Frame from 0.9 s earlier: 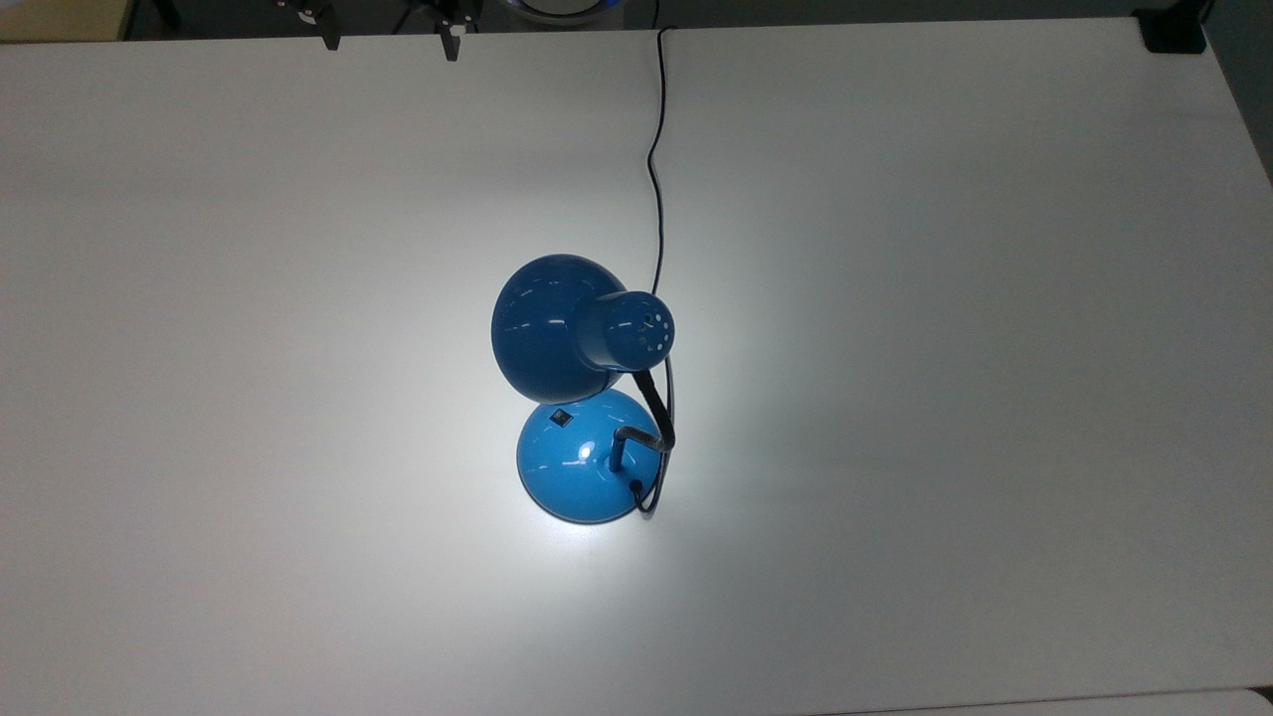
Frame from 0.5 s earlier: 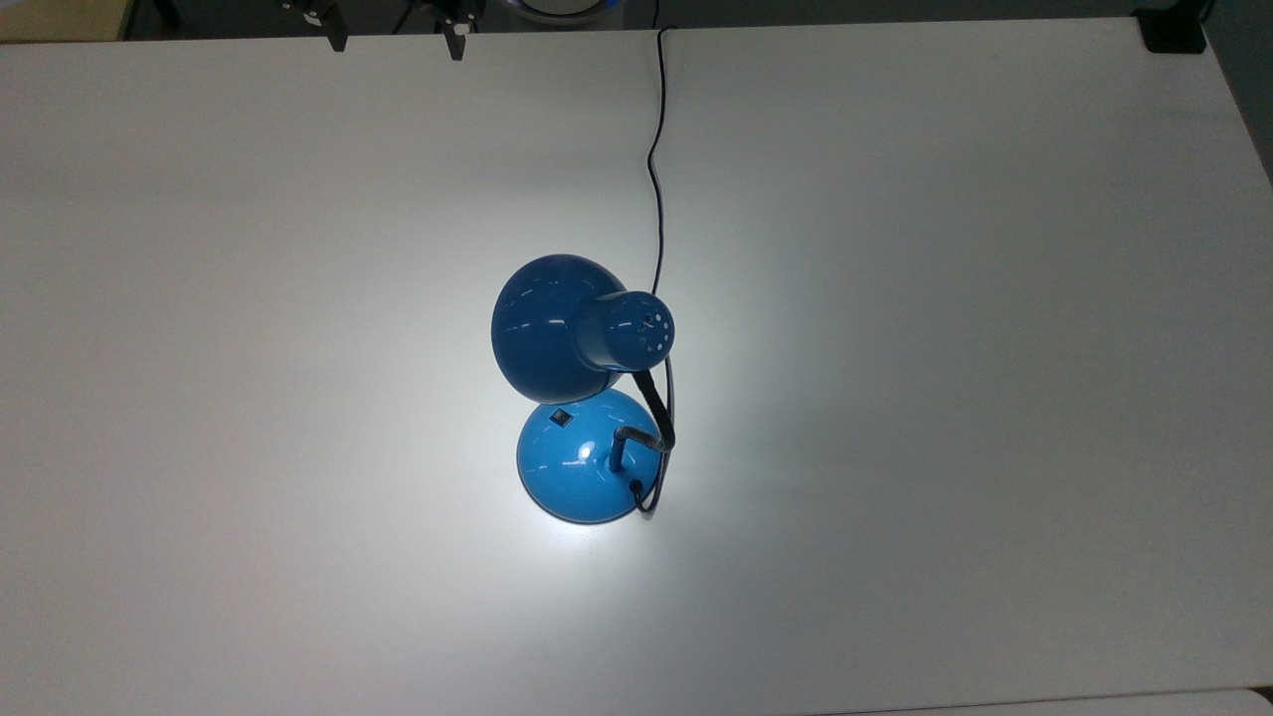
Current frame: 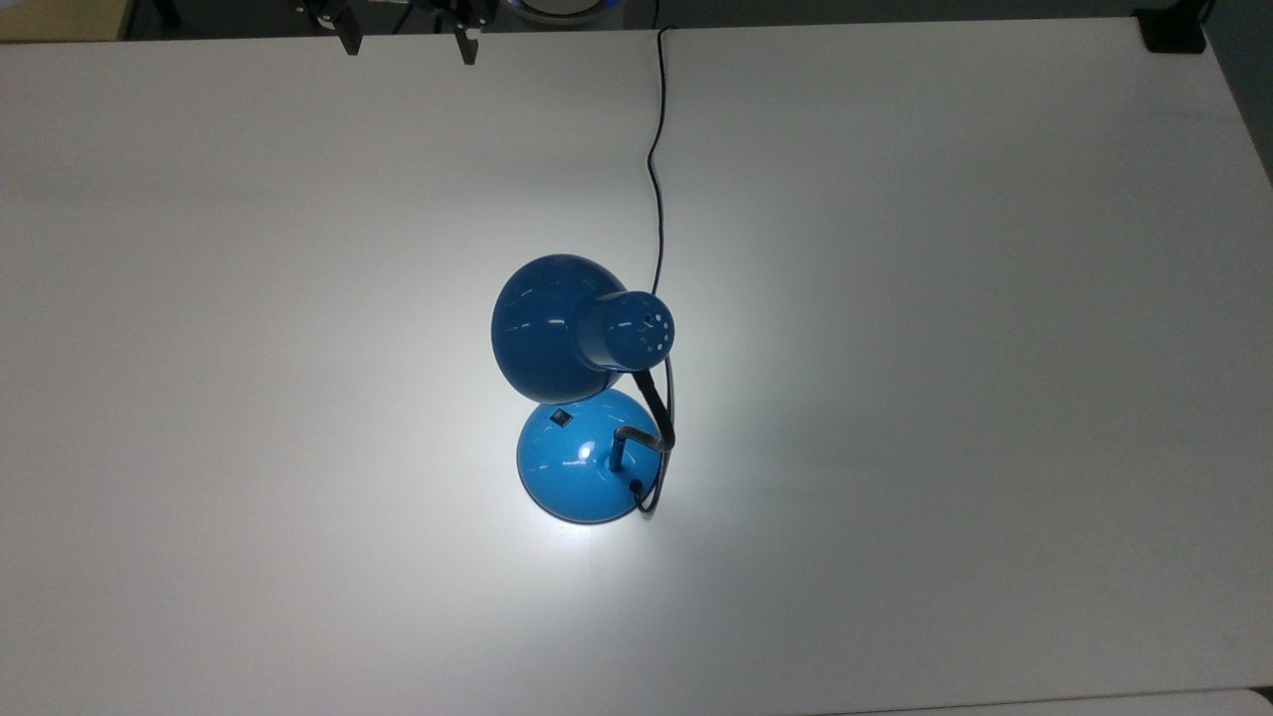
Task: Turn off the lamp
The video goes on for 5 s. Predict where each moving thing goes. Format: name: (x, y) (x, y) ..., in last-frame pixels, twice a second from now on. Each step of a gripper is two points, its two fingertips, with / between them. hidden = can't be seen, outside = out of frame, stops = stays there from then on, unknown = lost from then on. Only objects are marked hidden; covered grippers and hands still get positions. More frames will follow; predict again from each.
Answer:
black robot gripper: (352, 52)/(469, 62) (406, 79)/(445, 77) (420, 206)/(428, 203) (474, 306)/(482, 302) (520, 365)/(528, 361) (551, 409)/(559, 405) (564, 422)/(572, 418) (567, 422)/(575, 418) (567, 422)/(575, 418) (555, 405)/(563, 401) (459, 260)/(485, 253)

